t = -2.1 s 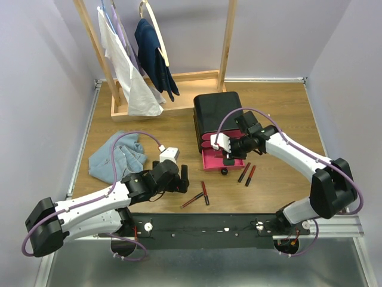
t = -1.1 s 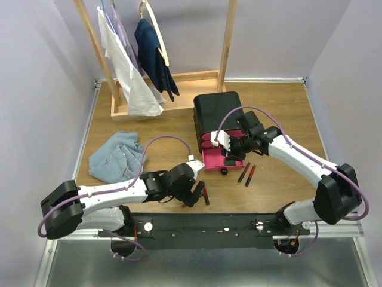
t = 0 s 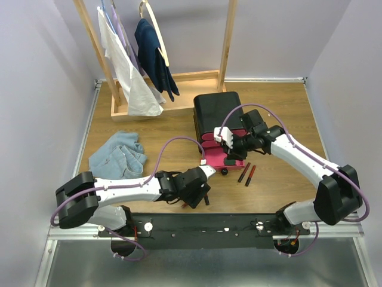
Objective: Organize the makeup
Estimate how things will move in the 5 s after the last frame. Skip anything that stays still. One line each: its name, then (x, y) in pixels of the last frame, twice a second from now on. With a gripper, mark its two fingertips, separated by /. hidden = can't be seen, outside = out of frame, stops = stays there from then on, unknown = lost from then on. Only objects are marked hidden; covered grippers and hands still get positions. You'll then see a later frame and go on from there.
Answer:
dark red lip gloss tube: (192, 200) (192, 200) hidden hidden hidden hidden hidden hidden (218, 159) stops
robot's left gripper: (189, 192)/(199, 201) (191, 197)/(193, 200) (191, 191)/(193, 192) (213, 169)/(213, 170) (221, 159)/(221, 161) (221, 152)/(224, 161) (218, 149)/(223, 158) (194, 157)/(207, 169) (180, 163)/(196, 172) (173, 165)/(190, 171) (172, 167)/(189, 171)
robot's right gripper: (227, 158)/(227, 153) (236, 157)/(237, 153) (246, 155)/(248, 151) (252, 150)/(255, 148) (253, 150)/(256, 147) (253, 150)/(256, 147) (251, 161)/(253, 157) (248, 169)/(249, 164) (242, 167)/(241, 162) (238, 167)/(238, 163) (238, 168)/(237, 163)

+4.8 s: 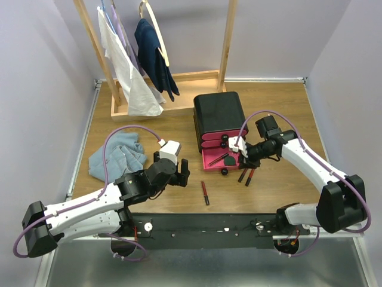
robot's left gripper: (172, 167)/(189, 172) (172, 166)/(189, 171) (171, 167)/(187, 171) (170, 167)/(187, 171) (169, 168)/(186, 172) (169, 168)/(186, 172) (169, 168)/(186, 171) (168, 168)/(185, 171) (167, 169)/(184, 172) stops
robot's right gripper: (238, 168)/(237, 163) (237, 167)/(237, 163) (237, 168)/(236, 163) (237, 168)/(236, 164) (236, 169)/(235, 164) (236, 169)/(235, 165) (236, 170)/(235, 165) (235, 169)/(234, 164) (232, 156)/(232, 152) (231, 161)/(229, 153) (231, 165)/(229, 157)

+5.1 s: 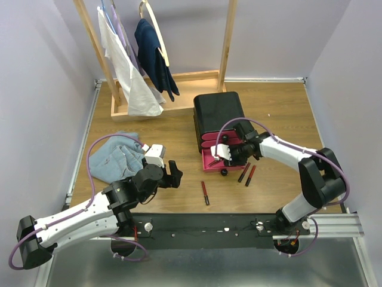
dark green round makeup puff: (229, 161) (229, 161) hidden hidden (244, 147) (247, 146) (247, 146) (248, 146) (248, 146) (247, 144) (242, 138)
pink drawer with black knob: (224, 134) (224, 134) (224, 134) (224, 134) (224, 134) (224, 134) (224, 134) (224, 134) (224, 136) (224, 141) (224, 142)
robot's left gripper: (164, 170)/(181, 172) (164, 170)/(180, 173) (164, 168)/(183, 171) (184, 159)/(201, 163) (215, 155)/(226, 153) (224, 150)/(231, 146) (225, 142)/(232, 136) (220, 140)/(226, 134) (223, 142)/(226, 138) (224, 151)/(227, 148) (221, 155)/(229, 148)
robot's right gripper: (231, 165)/(229, 158) (230, 161)/(230, 161) (230, 153)/(230, 153) (236, 155)/(236, 155) (248, 150)/(248, 150) (250, 148)/(250, 148) (250, 149)/(250, 149) (251, 149)/(251, 149) (251, 149)/(251, 149) (251, 148)/(251, 148) (249, 139)/(249, 139)

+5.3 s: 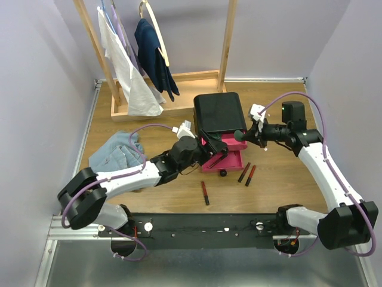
dark green round makeup puff: (239, 135) (231, 141) (229, 144) (229, 144) hidden hidden hidden hidden hidden hidden hidden
pink drawer with black knob: (224, 142) (224, 142) (224, 142) (224, 140) (223, 135) stops
robot's left gripper: (215, 152)/(225, 144) (196, 154)/(207, 148) (180, 161)/(193, 156) (174, 171)/(188, 167) (177, 173)/(190, 168) (186, 177)/(198, 174) (201, 193)/(210, 191) (200, 193)/(206, 192) (204, 193)/(204, 193) (210, 187)/(210, 187) (219, 168)/(219, 168)
robot's right gripper: (242, 137)/(242, 137) (235, 142)/(237, 137) (234, 137)/(234, 137) (230, 161)/(230, 161) (229, 141)/(231, 136) (231, 141)/(233, 135) (245, 142)/(252, 136) (249, 142)/(257, 138) stops

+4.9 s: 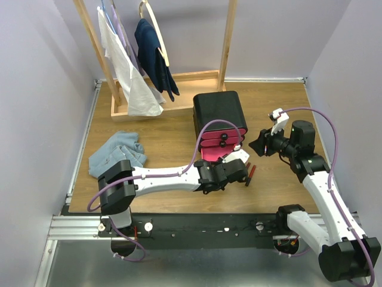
robot's left gripper: (219, 176)/(219, 176) (216, 155)/(216, 155) (214, 151)/(220, 157) (205, 148)/(217, 157) (180, 160)/(197, 166) (172, 162)/(190, 167) (170, 164)/(188, 168) (170, 164)/(188, 168) (170, 164)/(188, 168) (170, 164)/(189, 167) (168, 166)/(187, 169)
robot's right gripper: (250, 143)/(258, 139) (253, 143)/(261, 139) (248, 150)/(255, 145) (251, 176)/(251, 165) (258, 188)/(255, 181) (254, 188)/(250, 182) (252, 183)/(248, 177) (253, 182)/(252, 180) (251, 181)/(250, 180) (225, 157)/(224, 155) (214, 155)/(214, 153)

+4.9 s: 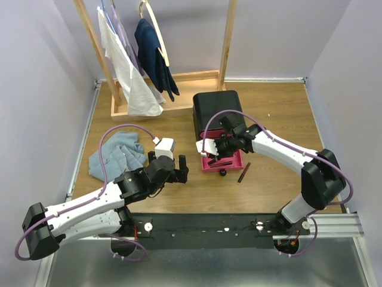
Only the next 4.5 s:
dark red lip gloss tube: (244, 172) (244, 172) (244, 172) (244, 172) (244, 172) (244, 172) (244, 172) (245, 173) hidden (223, 162)
robot's right gripper: (214, 156)/(214, 154) (214, 158)/(213, 151) (216, 157)/(214, 150) (238, 175)/(235, 164) (245, 186)/(240, 175) (246, 184)/(241, 175) (245, 181)/(240, 173) (245, 180)/(243, 178) (245, 178)/(244, 176) (230, 162)/(229, 160)

